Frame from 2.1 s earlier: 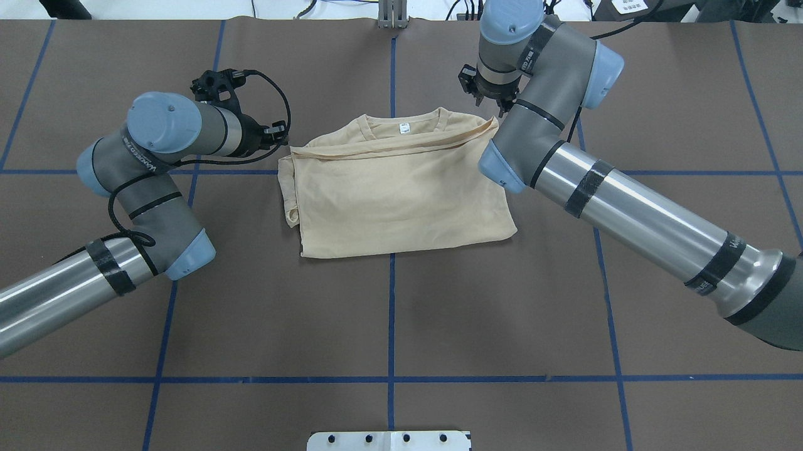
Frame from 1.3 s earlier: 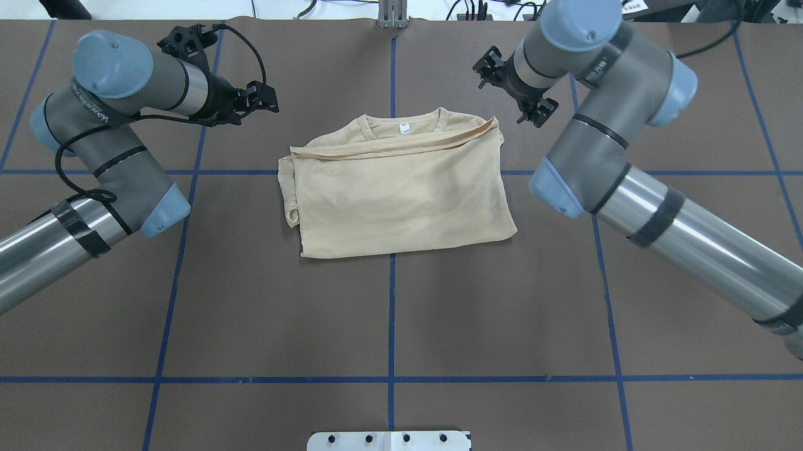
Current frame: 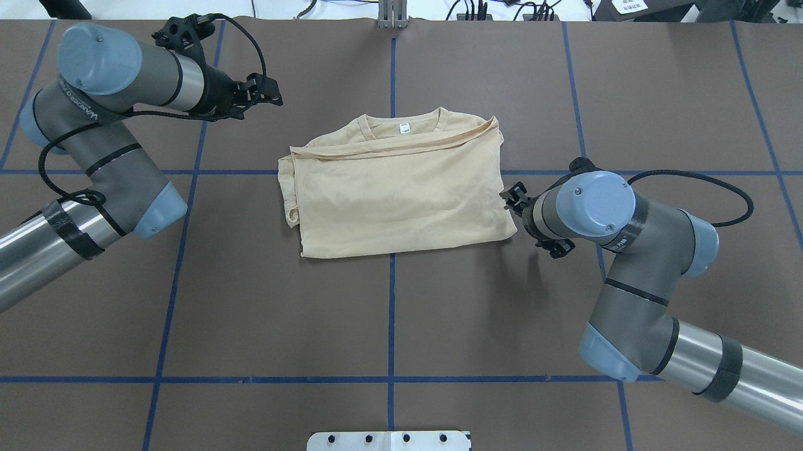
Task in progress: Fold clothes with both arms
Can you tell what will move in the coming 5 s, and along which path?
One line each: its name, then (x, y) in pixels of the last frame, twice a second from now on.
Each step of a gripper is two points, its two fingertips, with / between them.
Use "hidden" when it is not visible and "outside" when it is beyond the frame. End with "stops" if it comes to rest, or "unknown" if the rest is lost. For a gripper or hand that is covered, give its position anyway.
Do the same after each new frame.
beige T-shirt: (398, 188) (398, 188) (398, 188) (398, 188) (402, 192) (418, 208) (438, 229) (459, 253) (469, 274) stops
robot's left gripper: (245, 114)/(281, 101) (245, 113)/(280, 100) (244, 114)/(280, 101) (245, 114)/(280, 102) (245, 114)/(281, 102) (247, 114)/(282, 102) (251, 115)/(286, 101) (253, 115)/(288, 101) (259, 121)/(295, 106) (288, 180)/(322, 160) (316, 260)/(352, 241)
robot's right gripper: (508, 209)/(536, 243) (505, 216)/(530, 245) (512, 230)/(517, 235) (510, 230)/(511, 231) (525, 238)/(525, 239) (540, 245)/(540, 246) (551, 284)/(552, 285) (552, 355)/(553, 355) (547, 392)/(558, 403) (553, 303)/(595, 346) (558, 172)/(598, 204)

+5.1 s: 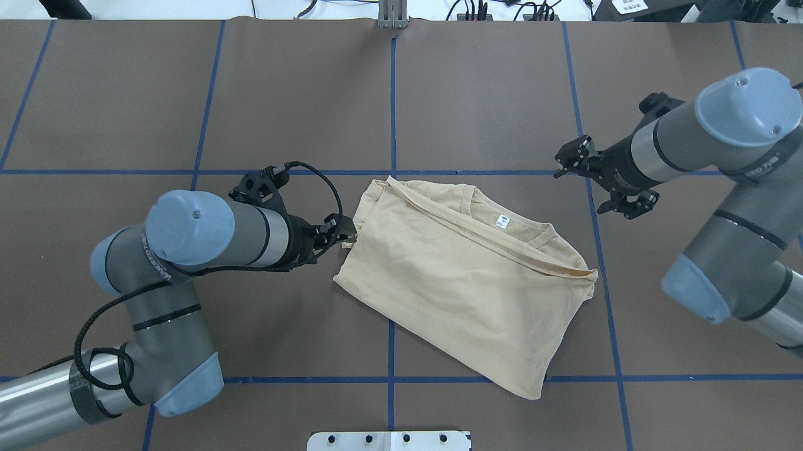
beige T-shirt: (470, 278) (470, 278) (470, 278) (470, 278) (470, 278) (470, 278) (470, 278) (454, 273) (412, 255) (378, 232) (371, 222)
robot's left gripper: (317, 270)/(353, 251) (316, 282)/(350, 266) (323, 288)/(351, 275) (324, 288)/(351, 276) (326, 288)/(349, 277) (330, 286)/(347, 278) (339, 282)/(339, 282) (330, 262)/(330, 262) (294, 181)/(294, 181) (304, 118)/(304, 118) (296, 100)/(317, 96)
robot's right gripper: (559, 160)/(599, 191) (561, 151)/(600, 181) (562, 152)/(601, 181) (562, 152)/(601, 181) (563, 152)/(601, 181) (561, 151)/(600, 180) (562, 151)/(600, 180) (562, 152)/(600, 180) (561, 151)/(599, 179) (539, 151)/(578, 179) (483, 170)/(522, 198)

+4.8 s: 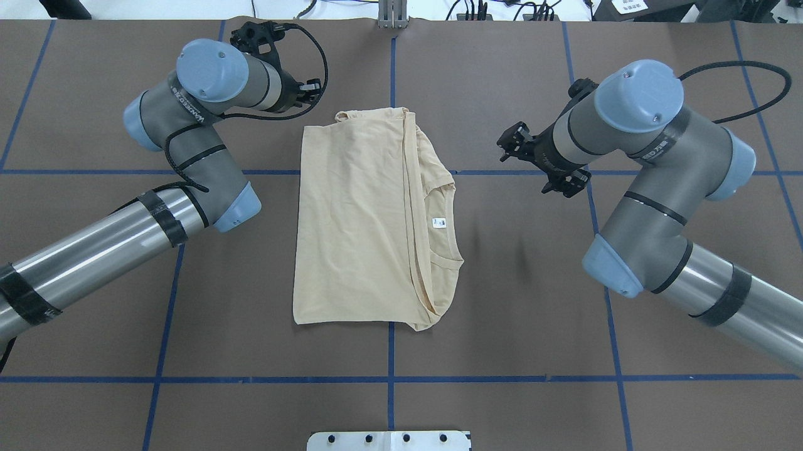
robot's left gripper: (302, 102)/(312, 100) (284, 104)/(312, 98) (279, 107)/(307, 101) (280, 107)/(307, 101) (280, 107)/(308, 100) (280, 106)/(308, 100) (280, 105)/(308, 98) (262, 152)/(290, 140) (282, 273)/(308, 254) (295, 331)/(319, 310) (295, 335)/(317, 316)
robot's right gripper: (503, 161)/(542, 189) (445, 208)/(484, 234) (417, 261)/(455, 291) (414, 289)/(448, 318) (415, 300)/(445, 325) (424, 308)/(435, 318) (428, 312)/(429, 312) (434, 312)/(435, 312) (435, 315)/(436, 316) stops

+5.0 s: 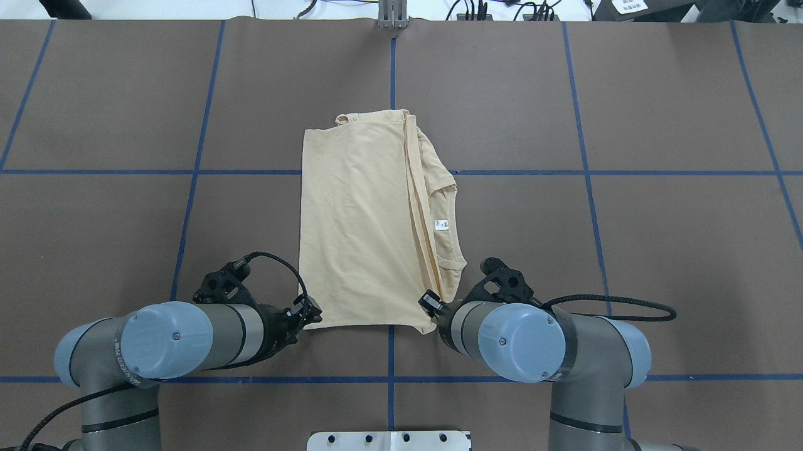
beige T-shirt: (373, 224) (373, 224) (373, 224) (373, 224) (379, 233) (380, 234) (378, 232) (376, 211) (373, 202) stops
robot's left gripper: (295, 335)/(318, 316) (296, 336)/(316, 318) (298, 335)/(315, 321) (310, 328)/(310, 328) (309, 332)/(309, 332) (306, 352)/(307, 352) (301, 253)/(301, 253) (289, 171)/(290, 171) (290, 151)/(290, 151) (285, 146)/(287, 145) (255, 127)/(285, 111)
robot's right gripper: (437, 318)/(438, 319) (437, 318)/(438, 319) (437, 318)/(438, 319) (437, 318)/(438, 319) (450, 327)/(451, 328) (458, 331)/(459, 332) (444, 235)/(445, 236) (434, 171)/(435, 172) (419, 147)/(420, 148) (423, 127)/(427, 131) (436, 71)/(462, 98)

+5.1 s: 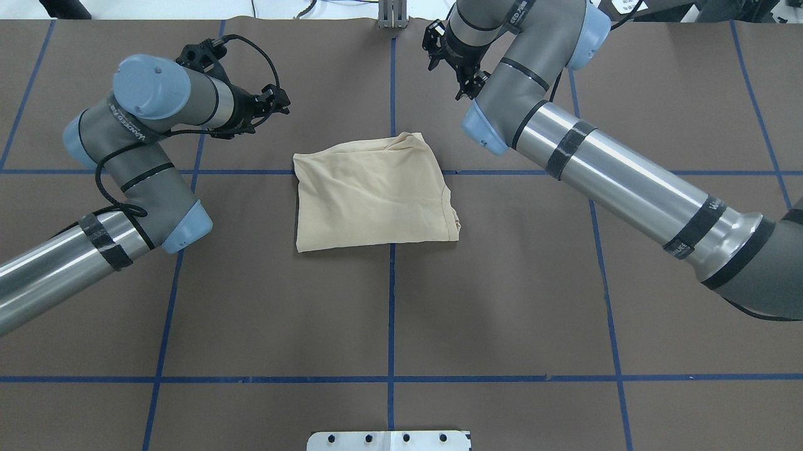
robot's left gripper: (252, 124)/(284, 108) (209, 111)/(246, 108) (98, 98)/(142, 112) outside outside outside outside outside stops
robot's right gripper: (445, 66)/(475, 96) (542, 70)/(582, 89) (678, 74)/(726, 81) (783, 70)/outside outside outside outside outside outside outside outside

